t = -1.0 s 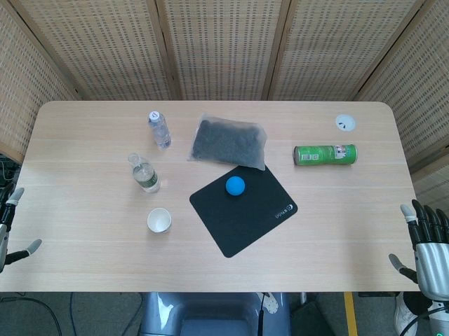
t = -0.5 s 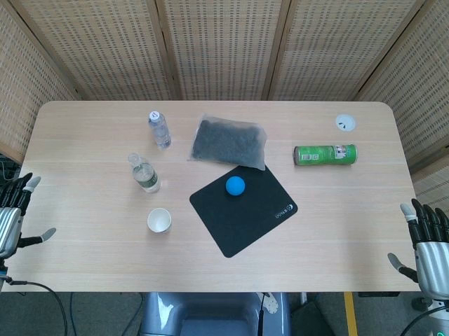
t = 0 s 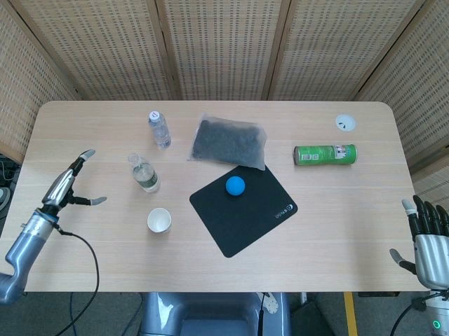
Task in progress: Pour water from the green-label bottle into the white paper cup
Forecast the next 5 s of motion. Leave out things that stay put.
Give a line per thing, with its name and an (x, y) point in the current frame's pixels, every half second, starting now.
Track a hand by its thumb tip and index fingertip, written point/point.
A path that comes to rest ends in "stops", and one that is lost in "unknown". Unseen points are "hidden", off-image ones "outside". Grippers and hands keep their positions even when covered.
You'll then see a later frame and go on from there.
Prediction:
clear bottle with green label: (145, 174) (145, 174) (145, 174) (144, 170) (116, 165) (96, 185) (104, 196) (110, 197) (111, 196) (114, 195) (117, 195)
left robot hand: (105, 198)/(94, 150) (140, 184)/(130, 143) (152, 181)/(145, 141) (154, 176)/(155, 161) (128, 172)/(131, 160) (104, 195)/(108, 178) (111, 207)/(118, 189) (117, 211)/(127, 191) (119, 211)/(130, 191) (121, 211)/(134, 190) (124, 211)/(138, 190)
right robot hand: (391, 250)/(403, 200) (394, 245)/(406, 196) (395, 243)/(408, 194) (394, 243)/(408, 194) (391, 245)/(404, 196) (390, 247)/(402, 198) (392, 249)/(406, 199) (394, 249)/(411, 198) (395, 249)/(411, 198) (395, 248)/(413, 199) (397, 248)/(415, 198)

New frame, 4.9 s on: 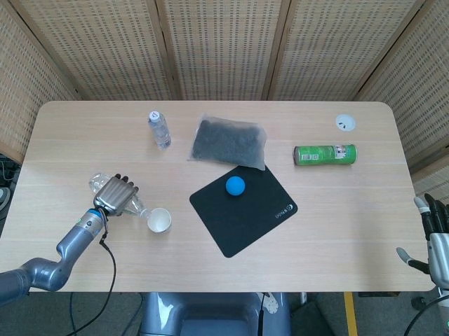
clear bottle with green label: (116, 195) (117, 195) (124, 195) (127, 183) (133, 170) (140, 174) (145, 177) stops
left robot hand: (124, 211)/(138, 190) (125, 211)/(138, 190) (130, 209)/(140, 189) (137, 192)/(141, 177) (144, 178)/(146, 161) (151, 179)/(150, 162) (154, 181)/(145, 148) (154, 181)/(143, 141) (140, 183)/(131, 142) (86, 196)/(73, 143) (58, 220)/(35, 167)
right robot hand: (397, 248)/(415, 198) (397, 249)/(415, 198) (395, 249)/(412, 199) (393, 249)/(409, 198) (393, 249)/(409, 198) (393, 249)/(409, 198) (393, 249)/(408, 199) (393, 249)/(408, 200) (392, 251)/(408, 202) stops

